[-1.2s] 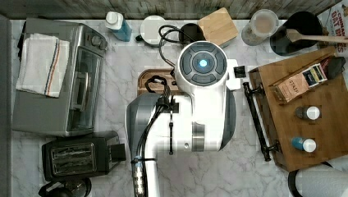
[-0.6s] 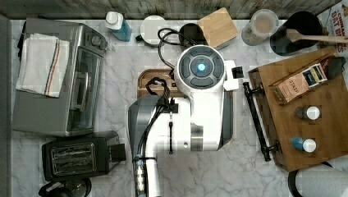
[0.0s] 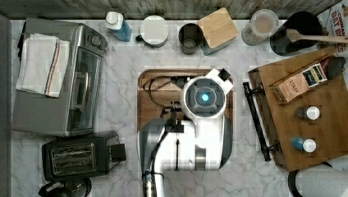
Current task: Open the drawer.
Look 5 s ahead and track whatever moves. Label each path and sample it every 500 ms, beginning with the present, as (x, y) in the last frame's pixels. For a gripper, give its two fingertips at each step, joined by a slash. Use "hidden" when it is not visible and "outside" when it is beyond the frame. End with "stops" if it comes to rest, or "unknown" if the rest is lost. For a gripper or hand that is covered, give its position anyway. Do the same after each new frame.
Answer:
gripper: (212, 107)/(185, 108) (232, 104)/(206, 111) (252, 111)/(227, 117) (258, 102)/(234, 111) (266, 110)/(243, 118) (272, 113)/(248, 120) (270, 113)/(246, 118) (268, 118)/(244, 121) (268, 117)/(245, 119) (262, 118)/(240, 121) (262, 117)/(241, 123)

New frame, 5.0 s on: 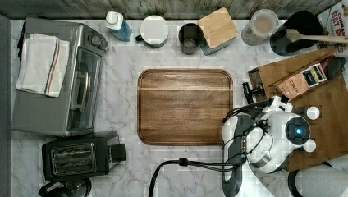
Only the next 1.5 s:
wooden drawer with black handle: (298, 110) (290, 112) (263, 119) (244, 124)
gripper: (262, 117)/(241, 123) (252, 120)/(230, 121) (206, 130)/(185, 135) (205, 131)/(184, 135)

